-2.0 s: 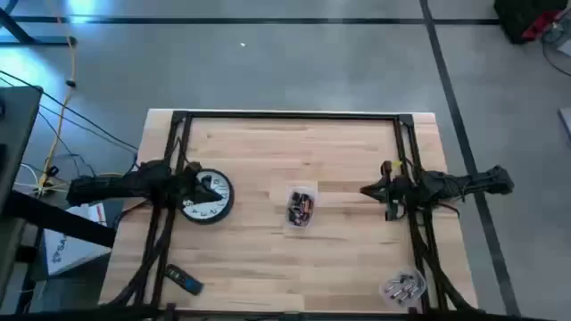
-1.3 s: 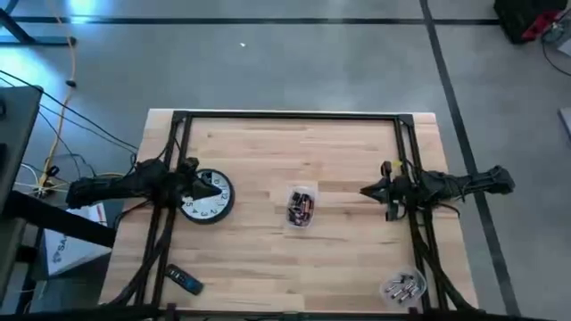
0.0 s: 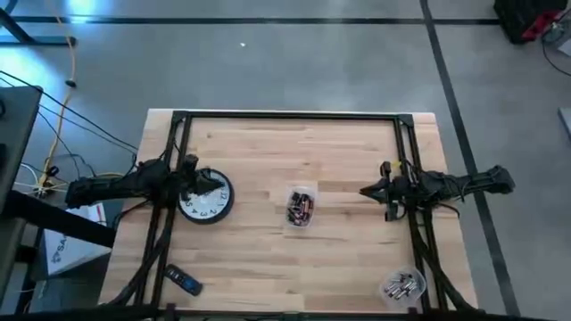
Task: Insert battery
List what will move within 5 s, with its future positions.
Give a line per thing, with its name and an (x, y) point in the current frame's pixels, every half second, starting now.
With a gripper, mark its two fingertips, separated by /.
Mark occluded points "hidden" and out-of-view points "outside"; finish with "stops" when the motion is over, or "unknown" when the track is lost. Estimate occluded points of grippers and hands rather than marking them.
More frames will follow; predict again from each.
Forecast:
round black-rimmed wall clock: (205, 196) (205, 196) (205, 196) (205, 196) (213, 200) (221, 205) (226, 210) (231, 214) (231, 214) (227, 213) (225, 213)
clear rectangular tub of batteries: (301, 208) (301, 208) (301, 208) (301, 208) (301, 208) (301, 208) (301, 208) (301, 208) (295, 184) (291, 170) (290, 168)
left gripper: (224, 184)/(224, 185) (228, 188)/(228, 190) (226, 206)/(226, 208) (219, 200)/(219, 201) (222, 201)/(222, 203) (224, 213)/(224, 215) (221, 228)/(220, 230) (217, 243)/(216, 244) (212, 231)/(211, 233) (208, 222)/(207, 223) (206, 220)/(206, 222)
right gripper: (360, 190)/(360, 192) (360, 190)/(360, 192) (360, 190)/(360, 192) (359, 189)/(359, 190) (362, 179)/(362, 181) (351, 185)/(351, 187) (328, 206)/(328, 208) (304, 226)/(304, 229) (299, 202)/(299, 204) (295, 186)/(295, 189) (294, 194)/(294, 197)

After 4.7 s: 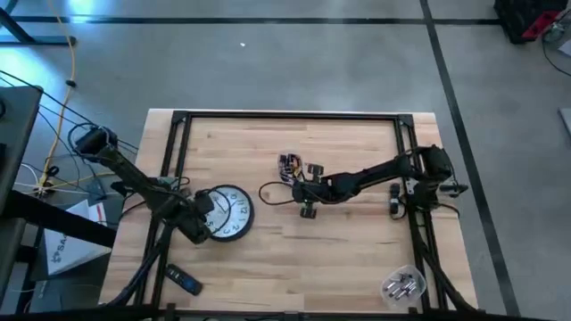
round black-rimmed wall clock: (225, 213) (225, 213) (225, 213) (248, 212) (270, 210) (271, 212) (273, 220) (274, 227) stops
left gripper: (206, 218)/(206, 220) (207, 220)/(207, 222) (207, 222)/(207, 225) (225, 218)/(225, 221) (244, 215)/(244, 218) (245, 216)/(245, 219) (247, 218)/(247, 222) (248, 218)/(248, 223) (245, 225)/(245, 228) (245, 230)/(246, 233) (249, 232)/(250, 235)
right gripper: (294, 183)/(294, 185) (294, 202)/(294, 205) (294, 220)/(294, 224) (296, 215)/(296, 219) (298, 210)/(298, 214) (295, 210)/(295, 216) (297, 220)/(296, 226) (299, 226)/(298, 232) (298, 225)/(300, 232) (297, 224)/(302, 232) (294, 222)/(301, 230)

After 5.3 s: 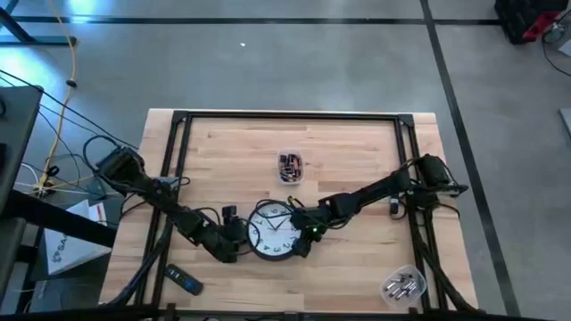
round black-rimmed wall clock: (275, 231) (273, 230) (270, 229) (269, 228) (268, 227) (268, 221) (263, 221) stops
left gripper: (249, 232)/(250, 235) (247, 231)/(248, 235) (244, 230)/(245, 234) (243, 230)/(244, 234) (242, 230)/(243, 234) (241, 231)/(242, 235) (235, 231)/(236, 235) (236, 223)/(237, 226) stops
right gripper: (293, 222)/(301, 230) (292, 223)/(299, 230) (290, 224)/(298, 231) (289, 225)/(296, 232) (287, 226)/(294, 233) (286, 224)/(294, 232) (283, 223)/(290, 232) stops

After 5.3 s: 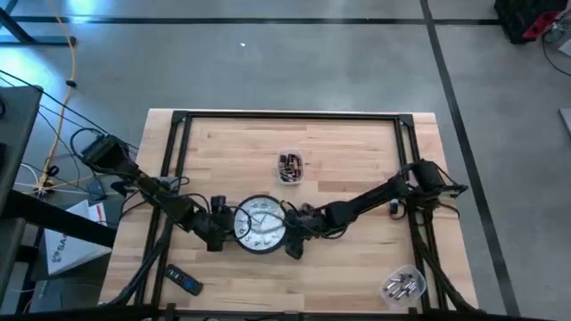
round black-rimmed wall clock: (260, 224) (263, 224) (264, 222) (266, 219) (268, 213) (271, 208) (270, 206) (263, 210) (257, 214) (252, 213) (252, 216)
left gripper: (234, 222)/(235, 226) (237, 222)/(237, 225) (238, 220)/(239, 224) (241, 220)/(242, 223) (247, 222)/(247, 226) (252, 224)/(253, 228) (248, 224)/(248, 231) (228, 222)/(229, 235) (214, 223)/(215, 240) (215, 228)/(219, 243) (215, 228)/(219, 243)
right gripper: (282, 222)/(287, 231) (285, 220)/(291, 226) (285, 216)/(292, 220) (288, 214)/(294, 217) (289, 212)/(295, 217) (290, 211)/(295, 216) (288, 209)/(292, 215) (279, 206)/(283, 212) (272, 204)/(276, 209) (270, 202)/(273, 208) (270, 207)/(274, 212)

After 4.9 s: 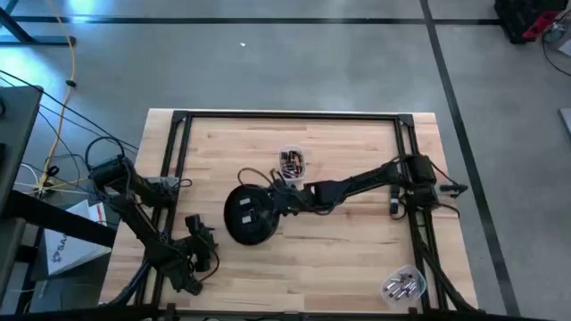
round black-rimmed wall clock: (252, 215) (251, 221) (251, 227) (251, 229) (260, 224) (266, 219) (274, 222) (283, 226) stops
left gripper: (215, 228)/(219, 243) (215, 229)/(219, 244) (214, 229)/(219, 244) (217, 228)/(221, 244) (226, 219)/(231, 233) (230, 205)/(238, 219) (240, 208)/(246, 223) (252, 216)/(255, 232) (252, 213)/(255, 228) (250, 207)/(252, 222) (254, 202)/(252, 217)
right gripper: (270, 206)/(274, 211) (270, 212)/(274, 217) (270, 217)/(274, 222) (267, 208)/(277, 214) (278, 180)/(289, 188) (280, 173)/(290, 182) (279, 173)/(290, 182) (279, 174)/(290, 183) (281, 174)/(293, 182) (284, 175)/(297, 181) (285, 191)/(301, 195)

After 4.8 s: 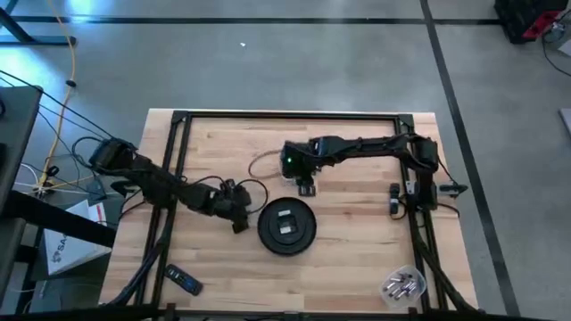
round black-rimmed wall clock: (286, 226) (286, 226) (286, 226) (287, 227) (290, 227) (289, 227) (289, 226) (287, 225) (277, 225) (280, 217) (278, 214)
left gripper: (249, 203)/(251, 218) (256, 204)/(253, 220) (258, 207)/(253, 223) (259, 207)/(254, 222) (260, 210)/(255, 221) (262, 206)/(257, 222) (265, 203)/(259, 224) (266, 201)/(259, 224) (268, 202)/(257, 220) (271, 208)/(259, 228) (270, 221)/(258, 242)
right gripper: (285, 176)/(299, 180) (286, 200)/(303, 204) (287, 200)/(304, 205) (286, 198)/(303, 203) (286, 203)/(303, 207) (289, 204)/(303, 205) (292, 204)/(302, 204) (294, 204)/(301, 202) (288, 207)/(294, 207) (295, 202)/(300, 206) (295, 202)/(300, 205)

